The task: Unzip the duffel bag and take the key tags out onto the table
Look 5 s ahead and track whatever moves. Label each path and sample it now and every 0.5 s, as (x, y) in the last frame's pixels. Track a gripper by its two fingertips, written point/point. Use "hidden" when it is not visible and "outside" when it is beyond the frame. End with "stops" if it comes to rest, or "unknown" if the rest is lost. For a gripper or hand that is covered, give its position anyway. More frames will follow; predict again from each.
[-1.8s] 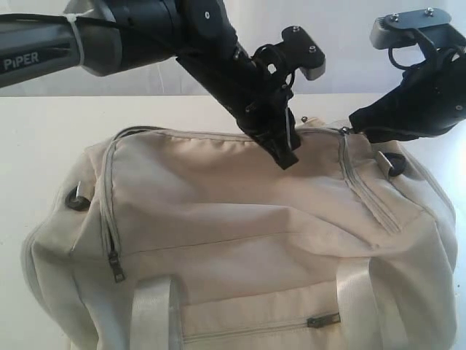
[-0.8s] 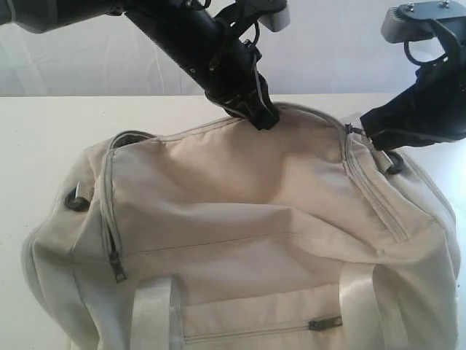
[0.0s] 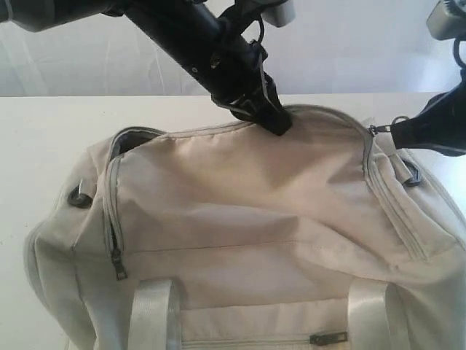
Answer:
beige duffel bag: (245, 236) (242, 227) (244, 232) (245, 235) (247, 237) (246, 234) (244, 227) (244, 225) (245, 229) (245, 232) (245, 235)
robot's left gripper: (287, 124)/(290, 126) (259, 94)/(262, 94) (258, 113)/(261, 114) (262, 114)/(265, 115) (258, 133)/(261, 134) (270, 122)/(272, 123) (245, 91)/(248, 89) (245, 90)/(247, 89) (236, 114)/(238, 113) (249, 121)/(251, 121) outside
robot's right gripper: (401, 137)/(402, 137) (375, 122)/(376, 122) (395, 138)/(395, 138) (428, 192)/(429, 191) (453, 205)/(454, 205) (416, 237)/(417, 236) (429, 291)/(430, 291) (418, 280)/(429, 275) (394, 233)/(438, 216) (433, 189)/(441, 186) outside

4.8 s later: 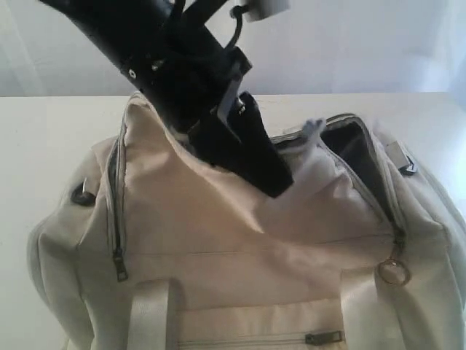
ring of colourful key tags: hidden hidden (255, 229) (255, 229) (255, 229) (255, 229) (255, 229) (255, 229) (253, 230) (249, 229) (246, 226)
robot's left gripper: (285, 184)/(288, 187) outside (231, 323)/outside (165, 330)/outside (166, 330)/outside (115, 168)/(162, 231) (178, 161)/(227, 197) (210, 184)/(260, 195) (204, 203)/(251, 215) (199, 209)/(242, 219) (205, 185)/(246, 198)
robot's right gripper: outside outside (452, 233)/(452, 233) (377, 307)/(377, 307) outside (424, 223)/(424, 223) outside outside stops

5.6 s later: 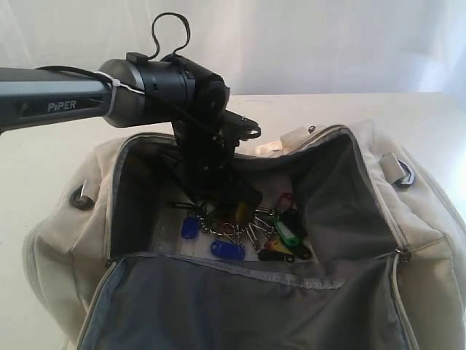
ring of colourful key tags: (244, 228) (245, 220) (246, 211) (248, 203) (186, 155) (125, 107) (73, 77) (31, 165) (7, 246) (12, 271) (15, 282)
robot's left gripper: (204, 202)/(242, 216) (216, 210)/(233, 216) (214, 181)/(226, 186) (235, 138)/(248, 142) (221, 106)/(235, 110) (147, 31)/(161, 36) outside outside outside (17, 221)/(30, 225) (27, 228)/(54, 235)

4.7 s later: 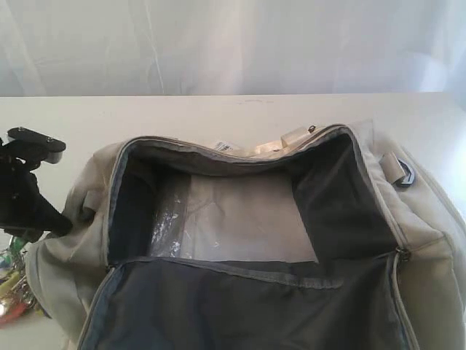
robot's left gripper: (31, 231)/(43, 234) (18, 222)/(58, 233) outside/(22, 183) outside outside outside outside outside outside outside outside

